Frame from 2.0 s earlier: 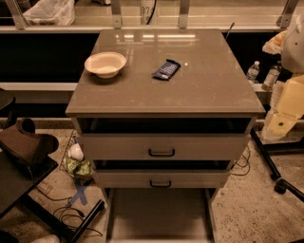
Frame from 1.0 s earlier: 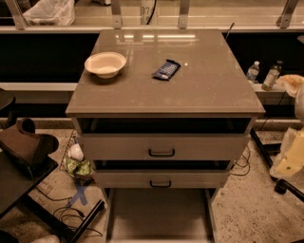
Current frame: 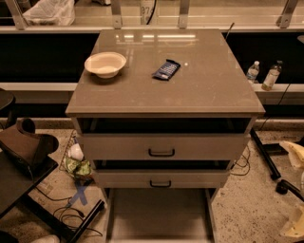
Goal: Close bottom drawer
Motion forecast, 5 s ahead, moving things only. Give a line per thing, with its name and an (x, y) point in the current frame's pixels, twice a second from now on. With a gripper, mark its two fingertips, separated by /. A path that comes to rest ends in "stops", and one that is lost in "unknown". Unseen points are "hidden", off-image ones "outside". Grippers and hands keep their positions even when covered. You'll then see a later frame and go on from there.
robot gripper with yellow fingers: (280, 143)/(281, 233) (279, 150)/(280, 236) (278, 168)/(278, 241) (274, 189)/(273, 241) (269, 206)/(267, 241) (259, 211)/(259, 241) (250, 217)/(252, 241) (251, 218)/(253, 241) outside outside outside

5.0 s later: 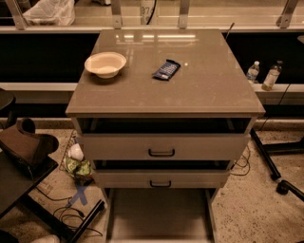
grey drawer with black handle: (160, 221) (160, 221) (160, 221) (160, 221) (160, 221) (160, 217) (160, 213) (160, 208) (160, 204) (160, 199) (160, 196)
robot gripper with yellow fingers: outside outside outside outside outside outside (184, 241)/(184, 241) (179, 236)/(179, 240) (176, 228)/(176, 232) (173, 220)/(173, 223) (169, 215)/(169, 218)

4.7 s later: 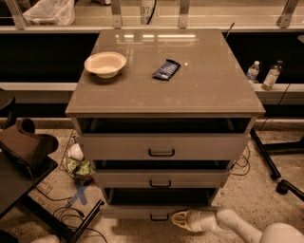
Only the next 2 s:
grey drawer with black handle: (160, 197) (160, 196) (160, 194) (160, 192) (160, 191)
robot gripper with yellow fingers: (172, 217)/(172, 220) (168, 214)/(168, 217) (163, 211)/(163, 214) (158, 207)/(158, 211) (154, 205)/(154, 208)

